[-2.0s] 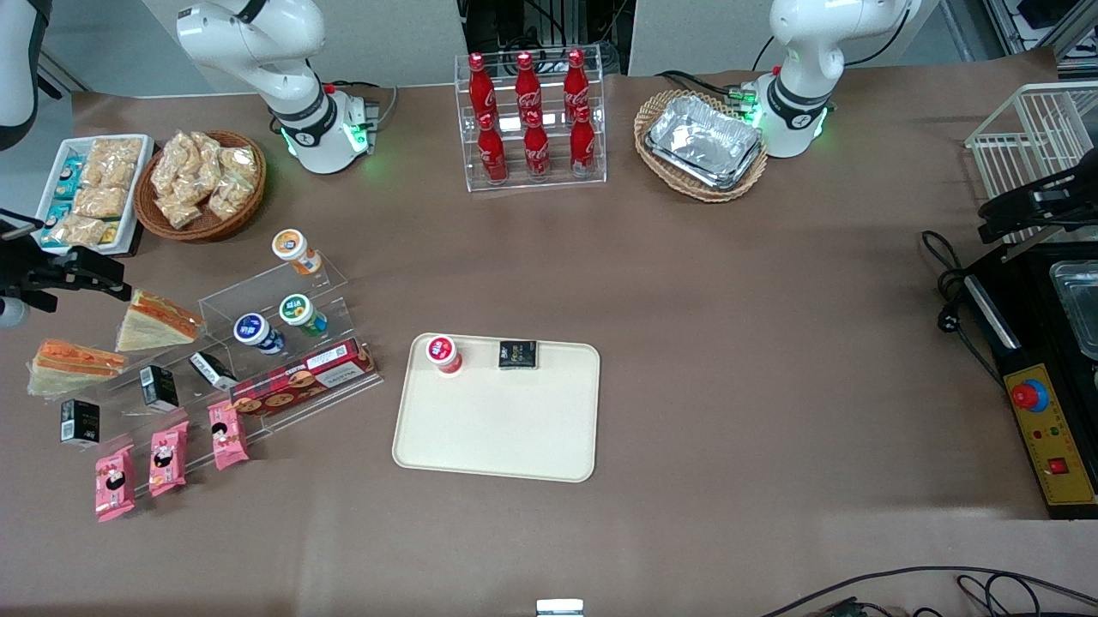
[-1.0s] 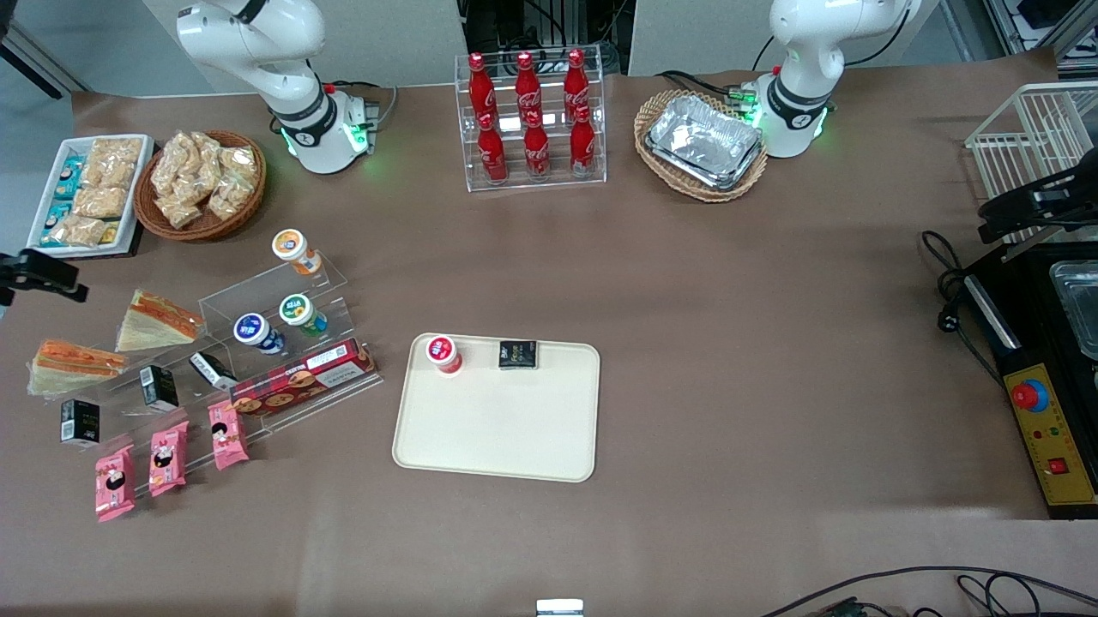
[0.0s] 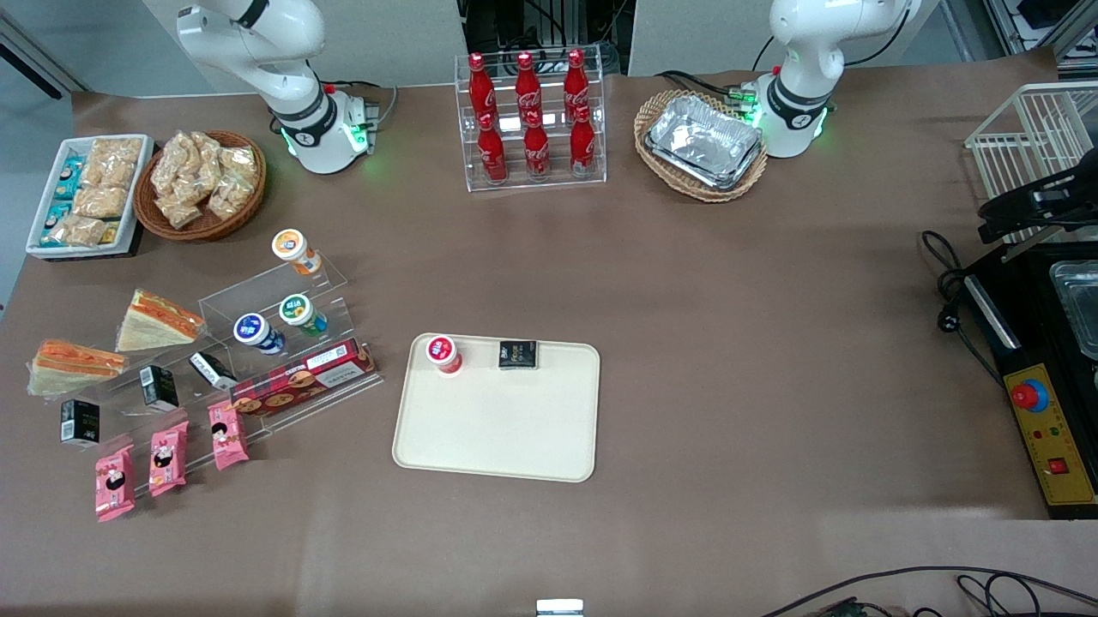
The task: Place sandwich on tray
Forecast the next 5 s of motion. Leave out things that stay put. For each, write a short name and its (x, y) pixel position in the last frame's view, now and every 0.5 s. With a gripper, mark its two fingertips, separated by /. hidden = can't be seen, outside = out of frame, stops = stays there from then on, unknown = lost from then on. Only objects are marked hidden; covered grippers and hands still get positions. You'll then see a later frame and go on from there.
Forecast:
wrapped triangular sandwich: (72, 365) (72, 365) (72, 365) (72, 365) (72, 365) (72, 365) (70, 366) (53, 371) (37, 376) (104, 390) (186, 406)
gripper: outside outside outside outside (19, 346)/(24, 389) (48, 350)/(52, 392) (56, 359)/(60, 393) (56, 366)/(61, 390) (24, 373)/(29, 396) (35, 381)/(45, 403) (120, 398)/(128, 423)

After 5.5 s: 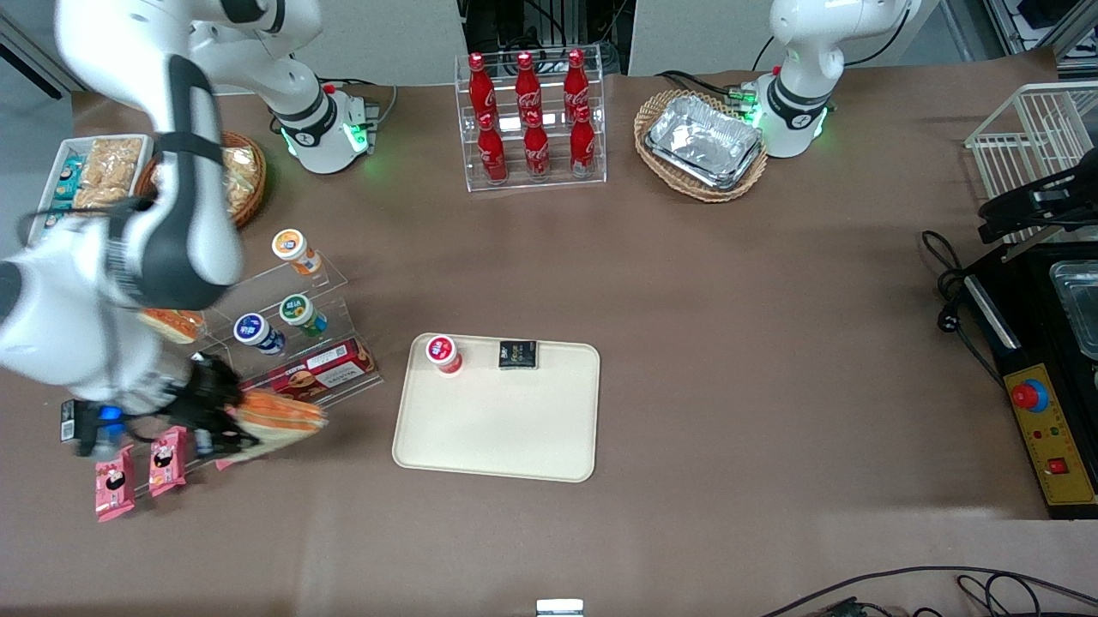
wrapped triangular sandwich: (269, 422) (383, 427) (450, 428) (492, 427) stops
gripper: (256, 413)/(256, 444) (379, 415)/(377, 444) (447, 426)/(441, 452) (480, 418)/(475, 443) (492, 415)/(487, 440) (486, 409)/(477, 454) (470, 411)/(463, 460) (379, 365)/(387, 419) (245, 321)/(277, 365) (165, 301)/(216, 326) (78, 303)/(137, 313)

